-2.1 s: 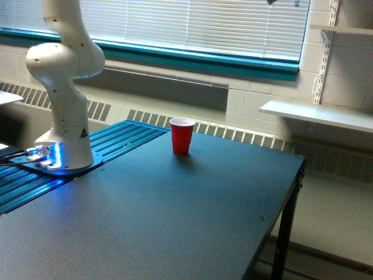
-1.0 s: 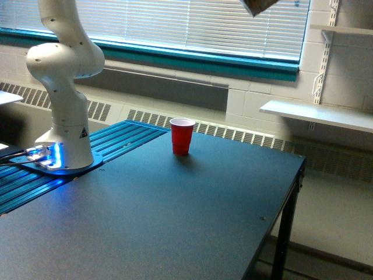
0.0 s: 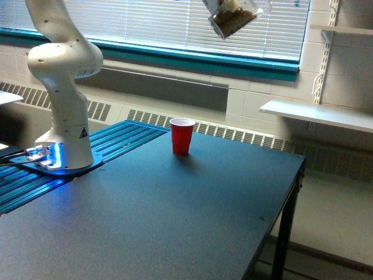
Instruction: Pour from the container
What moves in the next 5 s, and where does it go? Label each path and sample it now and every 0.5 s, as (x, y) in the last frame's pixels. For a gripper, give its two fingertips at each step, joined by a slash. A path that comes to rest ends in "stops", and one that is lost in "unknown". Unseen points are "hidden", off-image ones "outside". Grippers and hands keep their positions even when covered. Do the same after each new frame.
clear plastic cup: (241, 12) (248, 13) (244, 17) (219, 26) (202, 26) (189, 32) (180, 33) (174, 36) (175, 43) (176, 50) (176, 56)
brown snack pieces: (233, 22) (241, 22) (237, 28) (212, 36) (195, 36) (183, 42) (172, 43) (167, 45) (168, 51) (169, 57) (169, 63)
gripper: (236, 20)/(236, 21) (244, 20)/(243, 21) (241, 26)/(240, 27) (216, 34)/(215, 35) (199, 35)/(198, 36) (186, 42)/(185, 43) (177, 41)/(176, 42) (171, 44)/(170, 45) (173, 49)/(172, 50) (176, 58)/(174, 59) (176, 63)/(174, 64)

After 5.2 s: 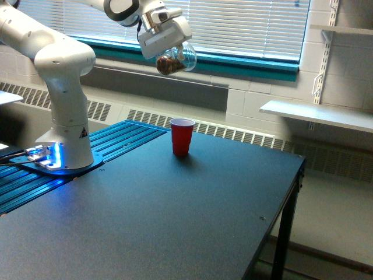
clear plastic cup: (177, 59) (175, 65) (173, 69) (171, 74) (169, 79) (168, 84) (168, 87) stops
brown snack pieces: (170, 65) (167, 71) (166, 76) (164, 80) (162, 84) (161, 90) (163, 95) (165, 99) (172, 116) (179, 133) hidden
gripper: (175, 65)/(174, 66) (173, 71)/(171, 71) (171, 76)/(170, 76) (169, 80)/(168, 80) (168, 84)/(166, 84) (166, 89)/(165, 89) (165, 92)/(164, 92) stops

